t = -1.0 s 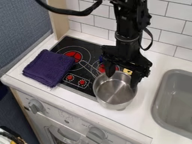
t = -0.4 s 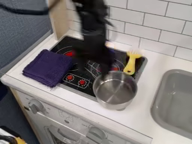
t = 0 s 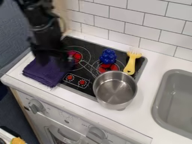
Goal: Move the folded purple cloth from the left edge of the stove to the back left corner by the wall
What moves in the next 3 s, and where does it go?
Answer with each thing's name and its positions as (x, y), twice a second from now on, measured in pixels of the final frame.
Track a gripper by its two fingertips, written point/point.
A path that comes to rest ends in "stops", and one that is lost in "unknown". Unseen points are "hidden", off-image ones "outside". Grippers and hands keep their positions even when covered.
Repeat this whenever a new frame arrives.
folded purple cloth: (49, 68) (49, 68) (51, 67) (55, 63) (67, 50) (79, 39) (81, 41)
black robot gripper: (43, 66)/(64, 70) (34, 63)/(53, 67) (39, 63)/(57, 67) (48, 61)/(65, 66) (61, 48)/(77, 52) (73, 37)/(89, 41) (77, 31)/(93, 34)

